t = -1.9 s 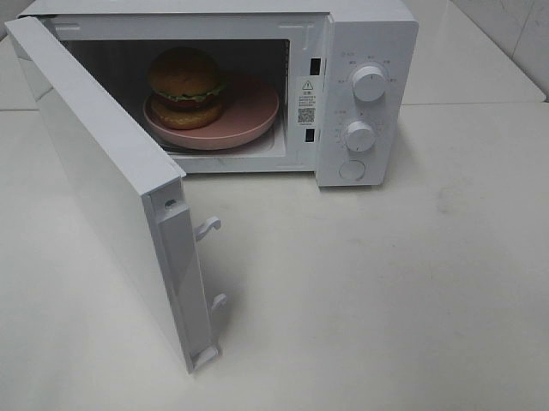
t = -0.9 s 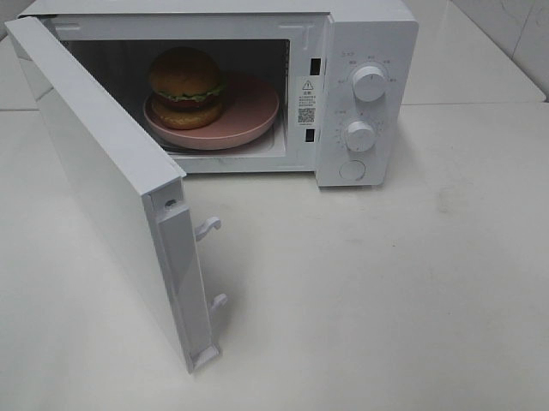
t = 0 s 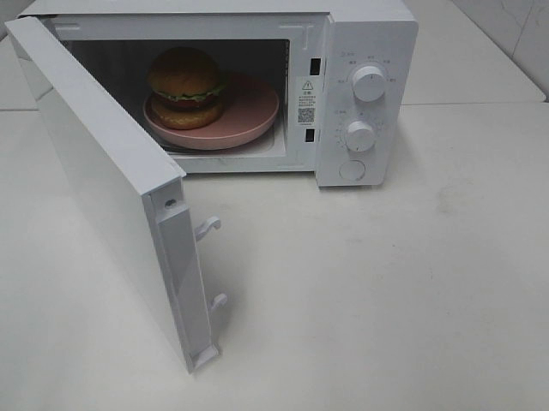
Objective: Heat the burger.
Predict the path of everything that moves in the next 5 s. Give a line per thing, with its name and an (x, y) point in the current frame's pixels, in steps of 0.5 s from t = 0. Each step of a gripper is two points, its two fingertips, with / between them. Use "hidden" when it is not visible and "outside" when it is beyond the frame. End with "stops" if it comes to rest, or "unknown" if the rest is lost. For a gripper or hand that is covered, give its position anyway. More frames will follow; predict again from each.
white microwave door: (118, 183) (118, 183) (118, 183) (118, 183) (118, 183) (118, 183) (118, 183) (118, 183) (145, 164) (168, 143) (172, 127)
left gripper: outside outside outside outside outside outside outside (57, 167)/(61, 171) (120, 162)/(124, 166) (183, 142)/(187, 145) (227, 112)/(231, 115)

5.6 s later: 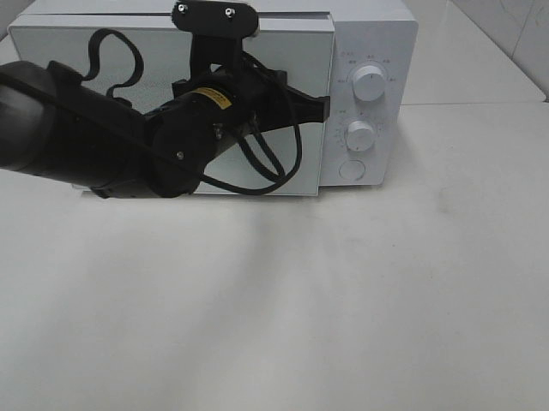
left gripper: (279, 77)/(284, 79) (281, 73)/(286, 74) (282, 69)/(287, 70) (304, 159)/(310, 163) (271, 259)/(275, 261) (125, 229)/(130, 233) (35, 200)/(39, 204) outside outside outside outside

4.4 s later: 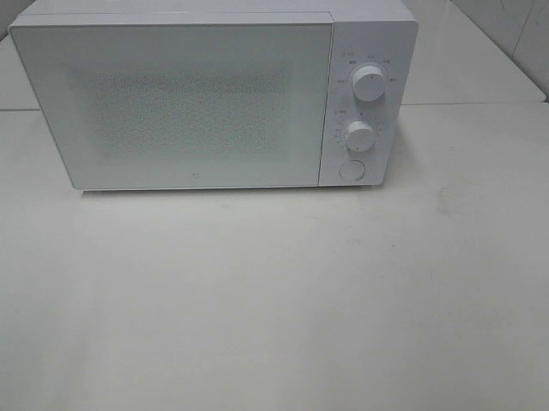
right gripper: outside outside outside outside outside outside outside outside (419, 134)/(490, 127) (384, 142)/(454, 137) (352, 147)/(421, 144)

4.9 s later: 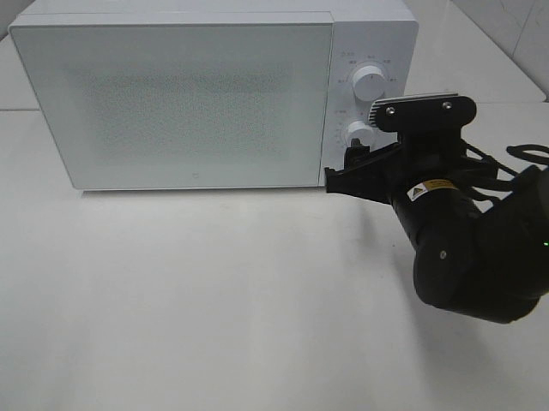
right gripper: (355, 148)/(425, 145) (341, 143)/(408, 140) (328, 137)/(392, 135) (341, 136)/(378, 135) (345, 136)/(376, 135) (348, 130)/(373, 141) (353, 124)/(368, 148) (360, 122)/(358, 150) (363, 122)/(354, 151) (362, 122)/(355, 156) (361, 122)/(355, 166)

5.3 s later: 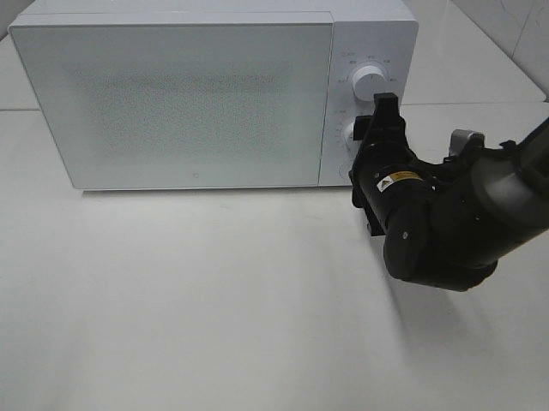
right gripper: (360, 122)/(356, 172) (346, 158)/(374, 201) (335, 214)/(384, 220) (370, 270)/(407, 240) (405, 291)/(446, 264) (489, 325)/(532, 301) outside outside outside outside outside

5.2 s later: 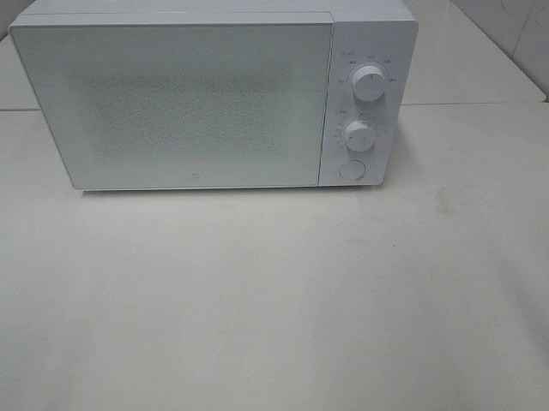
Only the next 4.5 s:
right gripper: outside outside (459, 137)/(464, 132) (439, 156)/(444, 152) (405, 188)/(411, 184) (355, 197)/(361, 195) (349, 198)/(354, 199) (355, 199)/(359, 203) (370, 195)/(371, 200) (378, 194)/(379, 200)

